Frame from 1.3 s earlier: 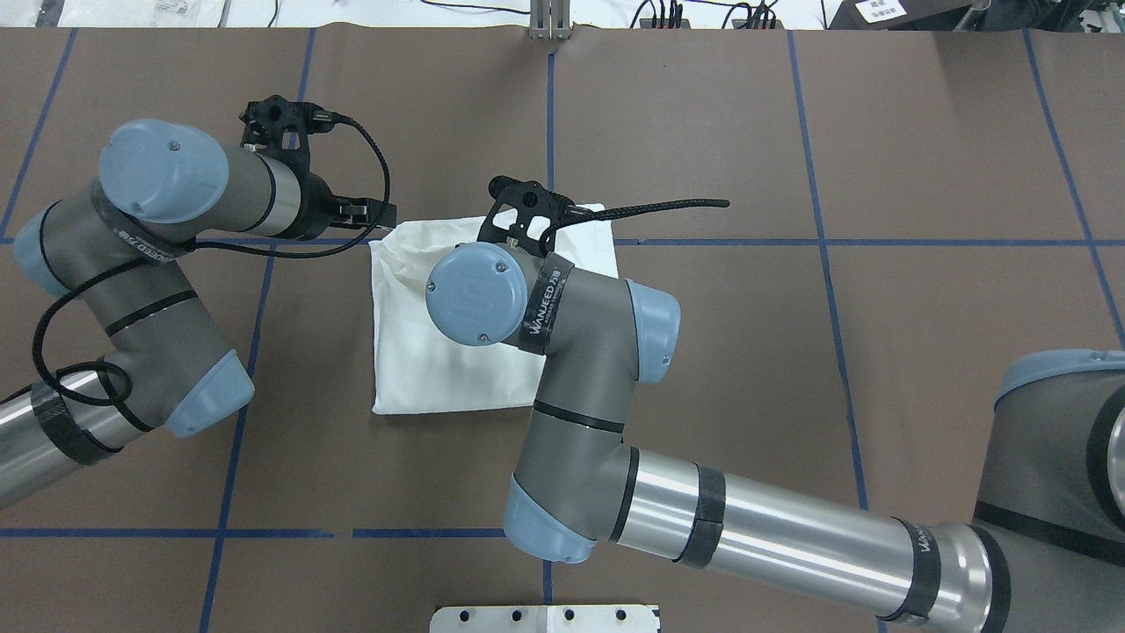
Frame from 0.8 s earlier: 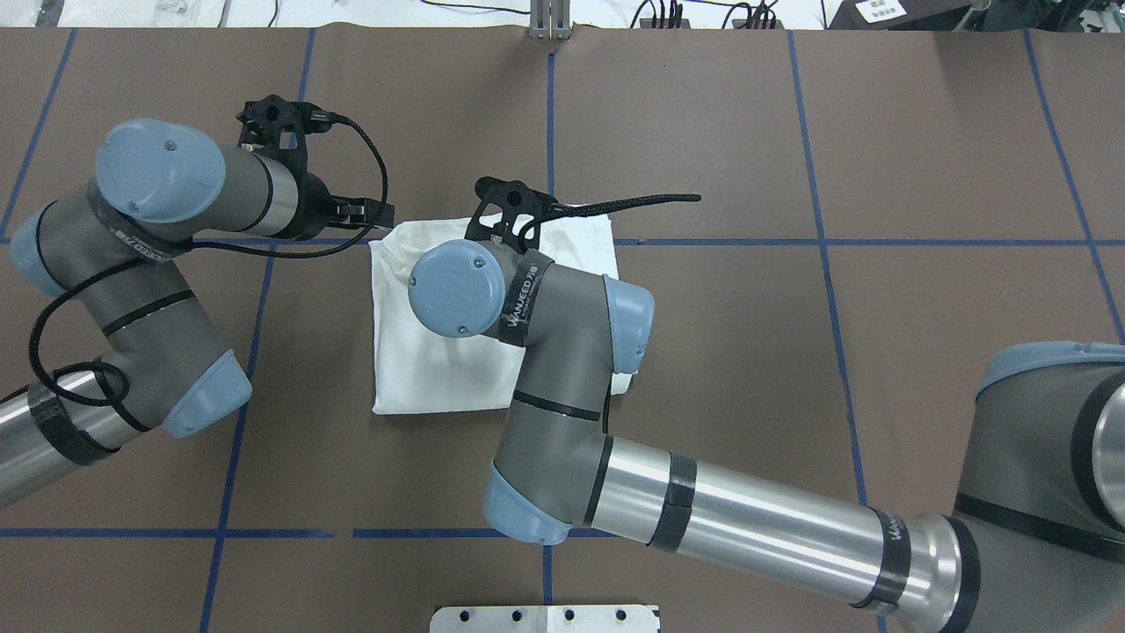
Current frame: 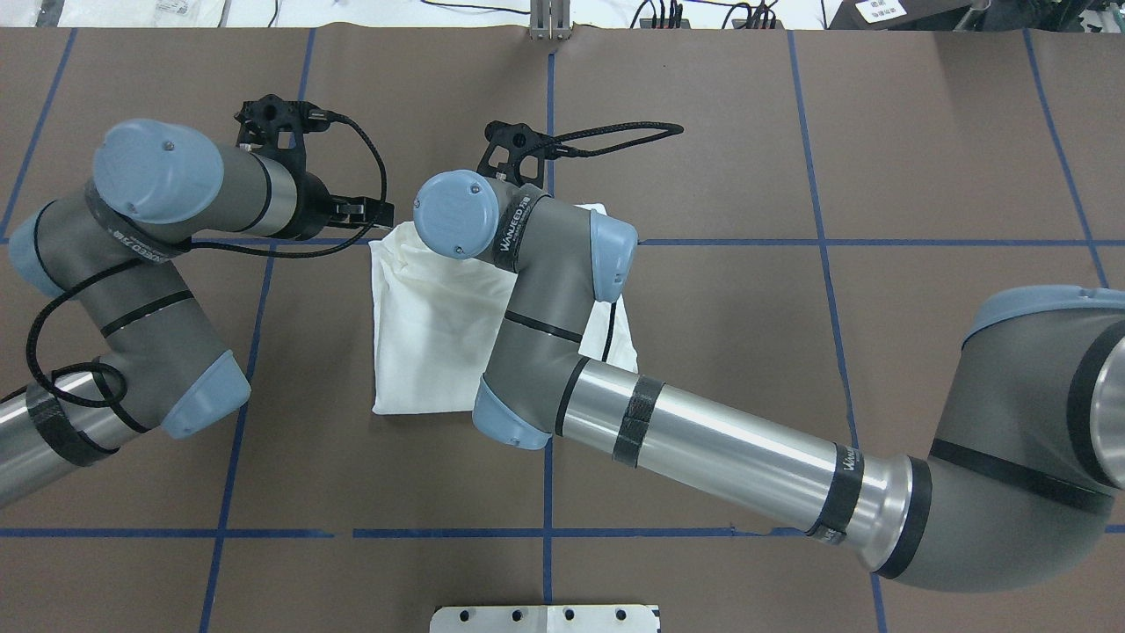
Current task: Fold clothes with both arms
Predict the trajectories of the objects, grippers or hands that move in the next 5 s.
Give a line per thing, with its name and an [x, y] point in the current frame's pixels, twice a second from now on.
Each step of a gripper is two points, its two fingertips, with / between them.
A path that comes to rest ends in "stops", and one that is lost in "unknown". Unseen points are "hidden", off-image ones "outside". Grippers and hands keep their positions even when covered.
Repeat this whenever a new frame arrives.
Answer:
robot's right gripper: [505, 208]/[562, 225] [521, 214]/[559, 225] [534, 215]/[536, 216] [558, 198]/[559, 199] [585, 198]/[587, 199] [543, 186]/[587, 194] [505, 236]/[566, 246] [528, 261]/[589, 265] [584, 226]/[643, 224] [632, 193]/[691, 187] [632, 173]/[695, 168]

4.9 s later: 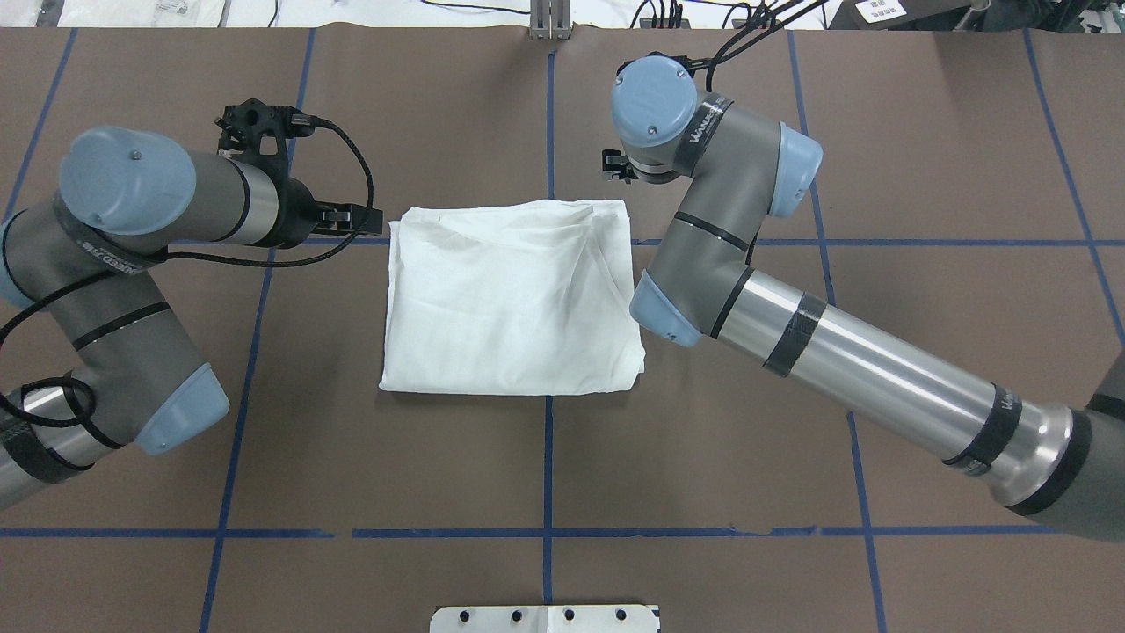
robot's left gripper: [315, 223]/[379, 227] [274, 236]/[339, 246] [55, 190]/[123, 225] outside outside outside outside outside outside outside outside
robot's right gripper: [631, 177]/[693, 172] [702, 157]/[768, 149] [915, 155]/[984, 132] outside outside outside outside outside outside outside outside

